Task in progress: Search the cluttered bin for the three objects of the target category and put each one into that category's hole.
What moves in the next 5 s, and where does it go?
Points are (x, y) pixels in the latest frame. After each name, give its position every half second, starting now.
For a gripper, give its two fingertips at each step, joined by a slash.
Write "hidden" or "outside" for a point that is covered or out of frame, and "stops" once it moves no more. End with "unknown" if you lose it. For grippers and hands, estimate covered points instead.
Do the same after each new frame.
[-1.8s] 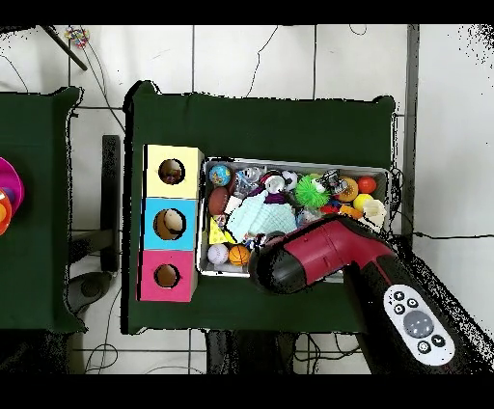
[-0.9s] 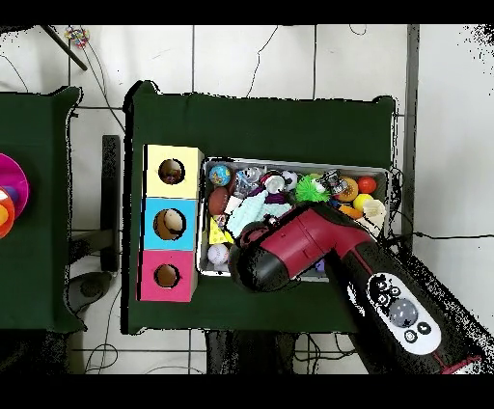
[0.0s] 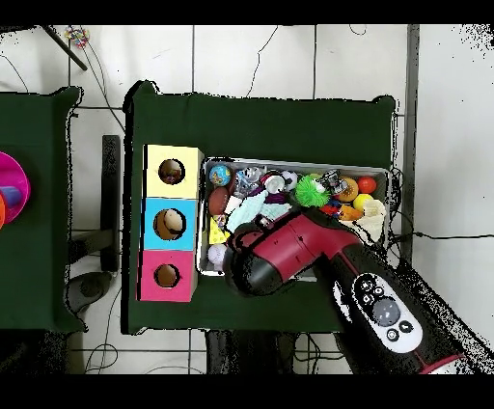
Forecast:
multicolored patterned plush toy: hidden hidden (255, 243) (255, 243) (255, 243) (255, 243) (255, 243) (255, 243) (255, 243) (253, 243) (251, 233)
gripper: (246, 226)/(258, 216) (248, 235)/(259, 224) (256, 242)/(267, 232) (254, 242)/(266, 233) (257, 239)/(269, 230) (258, 242)/(270, 233) (256, 242)/(267, 233) (252, 245)/(264, 236) (249, 248)/(261, 239) (251, 245)/(253, 243) (253, 234)/(253, 234)

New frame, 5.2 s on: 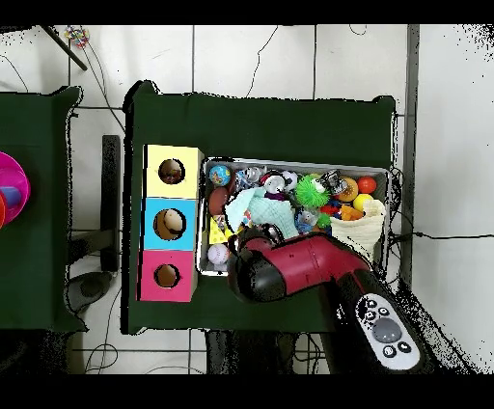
multicolored patterned plush toy: (250, 228) (254, 216) (255, 203) (244, 185) (226, 171) (203, 156) (183, 155) (175, 158) (166, 161) (162, 154) (171, 148)
light blue cloth: (261, 213) (259, 207) (254, 204) (254, 204) hidden hidden (256, 205) stops
gripper: (254, 227)/(254, 227) (261, 220)/(261, 220) (265, 212)/(265, 212) (248, 196)/(248, 196) (225, 183)/(225, 183) (201, 169)/(201, 169) (178, 167)/(178, 167) (173, 165)/(173, 165) (167, 169)/(167, 169) (163, 158)/(163, 158) (173, 146)/(173, 146)

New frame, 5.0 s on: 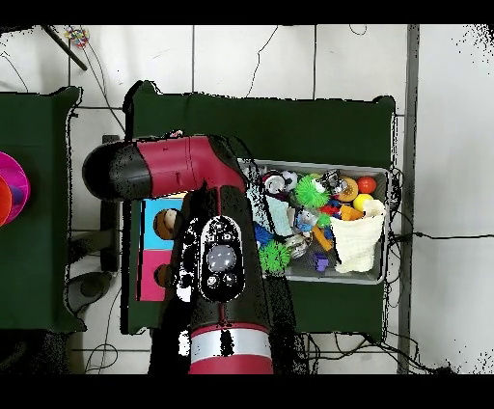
multicolored patterned plush toy: (171, 148) hidden (188, 167) (183, 167) (177, 171) (178, 174) (196, 181) (202, 186) (195, 186) stops
gripper: (174, 146)/(174, 146) (212, 141)/(212, 141) (214, 149)/(214, 149) (179, 149)/(179, 149) (164, 155)/(164, 155) (203, 163)/(203, 163) (224, 158)/(224, 158) (220, 156)/(220, 156) (199, 164)/(199, 164) (196, 176)/(196, 176) (197, 166)/(197, 166)

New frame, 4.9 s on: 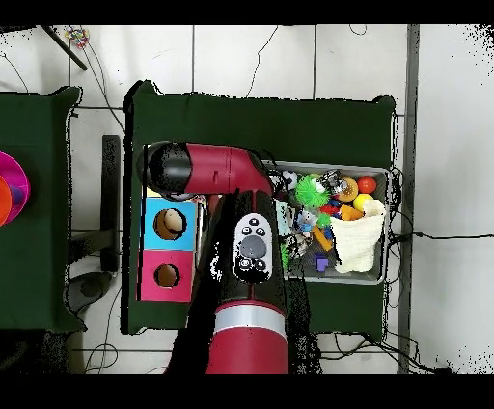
multicolored patterned plush toy: (194, 189) (190, 183) (174, 167) (164, 164) (163, 167) (168, 168) (172, 169) hidden (183, 189) (180, 191) (178, 194)
gripper: (197, 169)/(197, 169) (193, 157)/(193, 157) (179, 157)/(179, 157) (170, 161)/(170, 161) (172, 168)/(172, 168) (180, 170)/(180, 170) (186, 170)/(186, 170) (186, 169)/(186, 169) (172, 168)/(183, 171) stops

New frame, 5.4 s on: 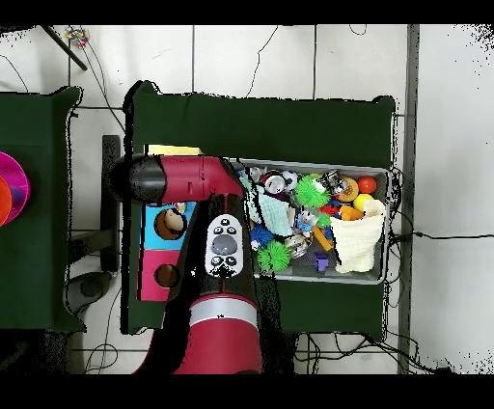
multicolored patterned plush toy: (176, 196) (175, 197) (174, 198) (171, 200) (168, 200) (164, 193) (169, 171) (170, 165) (167, 167) (156, 169) (155, 170)
gripper: (172, 170)/(185, 172) (172, 170)/(185, 172) (171, 170)/(184, 172) (170, 172)/(184, 174) (170, 172)/(184, 174) (185, 170)/(185, 170) (194, 162)/(194, 162) (196, 161)/(196, 161) (183, 159)/(183, 159) (164, 168)/(164, 168) (164, 172)/(164, 172)

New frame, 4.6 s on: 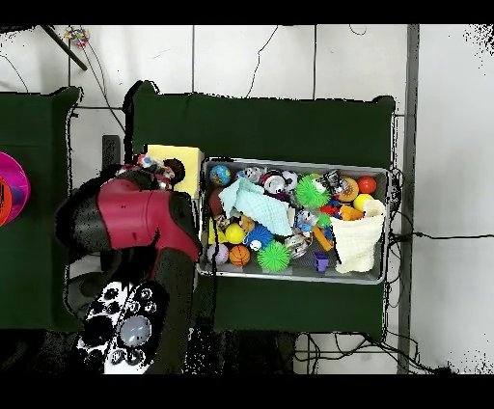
multicolored patterned plush toy: (155, 170) (155, 171) (180, 152) (196, 132) (187, 115) (180, 108) (194, 110) (200, 110) (193, 112) (180, 115) (176, 126)
gripper: (165, 167)/(165, 167) (163, 173)/(163, 173) (186, 158)/(186, 158) (209, 137)/(209, 137) (201, 120)/(201, 120) (189, 110)/(189, 110) (202, 109)/(202, 109) (212, 112)/(212, 112) (206, 111)/(206, 111) (191, 115)/(191, 115) (186, 123)/(186, 123)

